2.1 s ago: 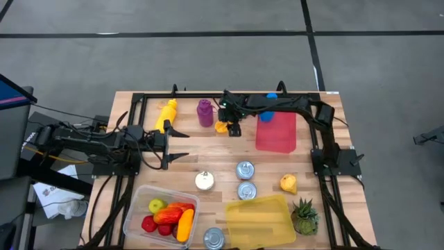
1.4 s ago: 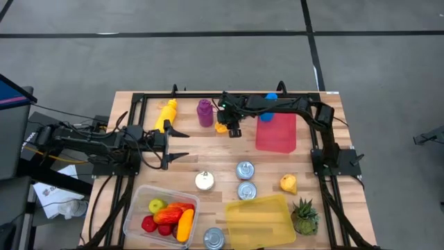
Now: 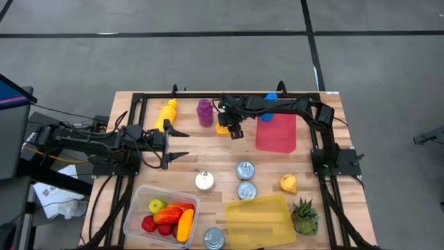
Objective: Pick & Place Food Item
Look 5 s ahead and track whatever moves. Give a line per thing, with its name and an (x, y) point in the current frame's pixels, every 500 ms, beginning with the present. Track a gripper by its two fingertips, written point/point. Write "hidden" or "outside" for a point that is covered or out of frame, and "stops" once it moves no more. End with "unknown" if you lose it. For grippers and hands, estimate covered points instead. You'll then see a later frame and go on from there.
yellow star fruit: (223, 128) (224, 129) (222, 132) (203, 154) (199, 168) (196, 170) (196, 170) (191, 170) (180, 184) (173, 199) (169, 206)
robot's left gripper: (190, 137)/(189, 153) (190, 137)/(189, 153) (190, 138)/(189, 154) (190, 144)/(186, 161) (186, 163)/(176, 178) (198, 161)/(189, 176) (194, 168)/(194, 169) (189, 168)/(188, 168) (178, 184)/(178, 184) (167, 203)/(167, 203) (166, 204)/(165, 207)
robot's right gripper: (227, 127)/(226, 119) (227, 128)/(227, 125) (226, 127)/(226, 127) (210, 153)/(210, 153) (205, 170)/(205, 170) (201, 170)/(201, 170) (201, 171)/(201, 171) (200, 176)/(198, 165) (206, 191)/(202, 178) (211, 189)/(209, 179) (212, 188)/(210, 180)

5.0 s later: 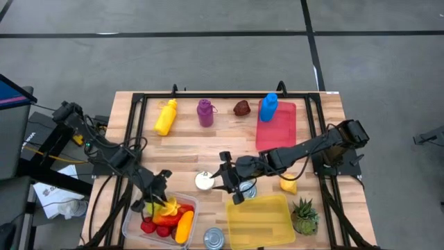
yellow star fruit: (169, 206) (170, 203) (171, 201) (170, 201) (177, 199) stops
clear plastic container of fruit: (161, 218) (162, 215) (163, 214) (163, 213) (165, 212) (166, 210) (168, 209) stops
robot's left gripper: (166, 204)/(165, 207) (170, 199)/(163, 208) (169, 196)/(161, 207) (166, 199)/(157, 209) (174, 196)/(164, 213) (178, 195)/(169, 212) (181, 189)/(173, 207) (182, 179)/(177, 198) (182, 168)/(178, 188) (188, 140)/(190, 158) (180, 118)/(189, 129)
robot's right gripper: (212, 188)/(210, 180) (215, 194)/(213, 185) (216, 196)/(214, 187) (218, 198)/(216, 189) (219, 198)/(216, 189) (202, 187)/(201, 179) (190, 201)/(189, 195) (198, 200)/(196, 194) (194, 206)/(193, 200) (232, 182)/(231, 176) (244, 177)/(243, 171)

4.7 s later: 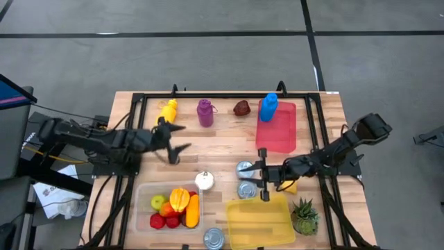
robot's left gripper: (186, 127)/(192, 143) (179, 116)/(189, 126) (168, 107)/(181, 116) (168, 100)/(182, 108) (168, 99)/(181, 107) (158, 98)/(171, 106) (164, 102)/(176, 110) (167, 96)/(180, 103) (164, 96)/(177, 104) (156, 97)/(167, 104) (154, 107)/(155, 107)
robot's right gripper: (239, 179)/(239, 172) (243, 177)/(243, 169) (243, 180)/(242, 164) (242, 178)/(242, 163) stops

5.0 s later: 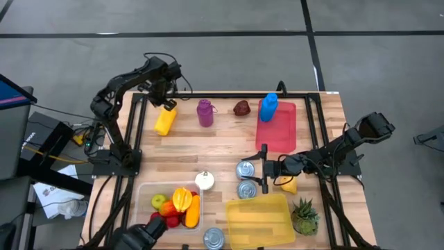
yellow bottle: (166, 118) (166, 118) (177, 117) (186, 113) (186, 113) (178, 117) (177, 117) (182, 117) (186, 115) (198, 117) (198, 117)
purple bottle: (205, 113) (205, 113) (205, 113) (218, 124) (227, 132) (235, 122) stops
robot's left gripper: (154, 107)/(155, 107) (149, 117)/(149, 117) (165, 122)/(165, 122) (179, 123)/(179, 123) (189, 112)/(189, 112) (191, 143)/(188, 154) (174, 119)/(178, 125) (177, 116)/(177, 116) (177, 104)/(177, 104) (190, 112)/(190, 112) (186, 109)/(186, 110)
robot's right gripper: (241, 176)/(242, 161) (240, 176)/(241, 160) (240, 176)/(240, 160) (240, 176)/(240, 160) (234, 163)/(236, 148) (219, 147)/(222, 133) (205, 139)/(207, 126) (206, 152)/(206, 138) (217, 156)/(218, 140) (223, 156)/(224, 140) (223, 142)/(222, 127)

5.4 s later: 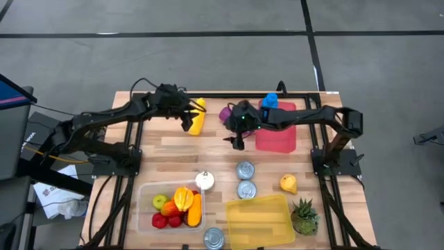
yellow bottle: (198, 117) (193, 117) (196, 117) (199, 117) (196, 117) (195, 116) (194, 115) (190, 105) (191, 107) (196, 117) (205, 118)
robot's left gripper: (197, 109)/(199, 115) (194, 108)/(201, 114) (190, 103)/(197, 109) (198, 116)/(206, 124) (188, 108)/(199, 116) (189, 114)/(201, 123) (189, 114)/(196, 119) (185, 108)/(190, 113) (183, 104)/(187, 109) (194, 116)/(197, 123) (203, 117)/(205, 124)
robot's right gripper: (223, 138)/(223, 124) (223, 146)/(223, 132) (225, 151)/(225, 137) (230, 154)/(230, 139) (230, 157)/(230, 143) (229, 156)/(230, 141) (228, 155)/(229, 141) (222, 156)/(223, 142) (207, 155)/(208, 138) (211, 121)/(216, 107) (212, 114)/(216, 100)

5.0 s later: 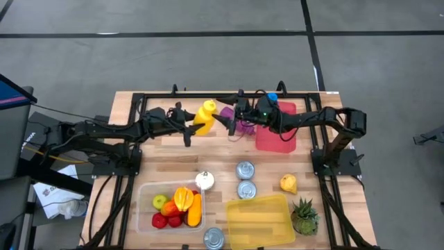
yellow bottle: (205, 118) (205, 118) (205, 120) (205, 125) (207, 128) (229, 141) (237, 144) (239, 143) (253, 141) (268, 140) (277, 140)
robot's left gripper: (203, 117)/(205, 124) (204, 117)/(206, 124) (204, 119)/(206, 125) (202, 121)/(203, 133) (187, 120)/(188, 136) (187, 122)/(188, 138) stops
robot's right gripper: (212, 114)/(216, 100) (208, 114)/(211, 98) (198, 116)/(200, 104) (197, 121)/(198, 112) (197, 122)/(201, 114) (217, 129)/(225, 123) (233, 127)/(242, 124) (231, 127)/(240, 122) (225, 141)/(231, 133) (244, 145)/(249, 135) (265, 120)/(272, 114)

